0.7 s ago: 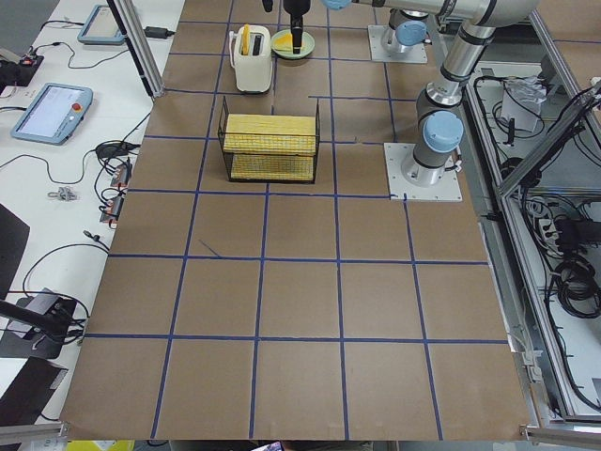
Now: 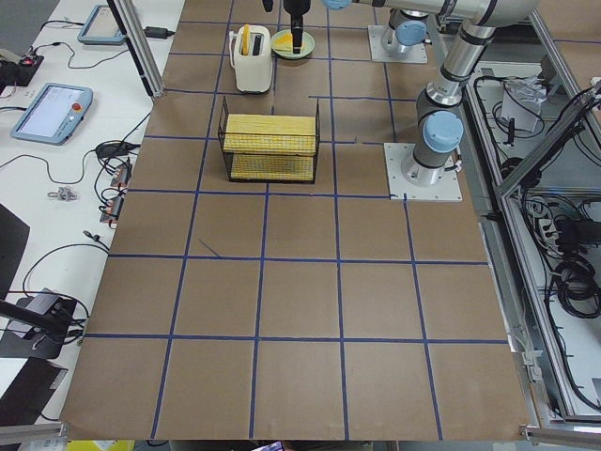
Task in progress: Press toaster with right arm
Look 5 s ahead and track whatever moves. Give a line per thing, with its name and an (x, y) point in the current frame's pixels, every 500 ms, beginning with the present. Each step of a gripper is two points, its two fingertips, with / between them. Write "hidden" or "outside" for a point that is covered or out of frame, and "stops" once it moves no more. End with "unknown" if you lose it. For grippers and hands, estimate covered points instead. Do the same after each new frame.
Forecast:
left gripper: (267, 11)/(269, 11) (267, 11)/(269, 11) (267, 11)/(269, 11) (265, 13)/(268, 13) (260, 19)/(262, 19) (255, 25)/(257, 25) (254, 30)/(256, 30) (254, 34)/(256, 34) (254, 39)/(256, 39) (255, 39)/(257, 39) (254, 33)/(256, 33)

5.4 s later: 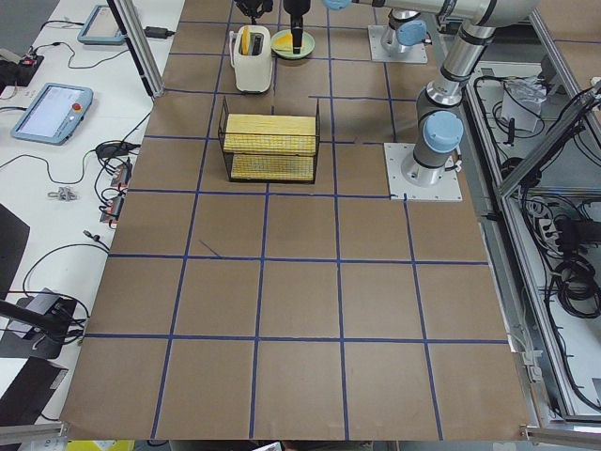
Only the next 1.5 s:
left gripper: (253, 27)/(254, 27) (258, 21)/(260, 21) (263, 16)/(265, 16) (267, 11)/(269, 11)

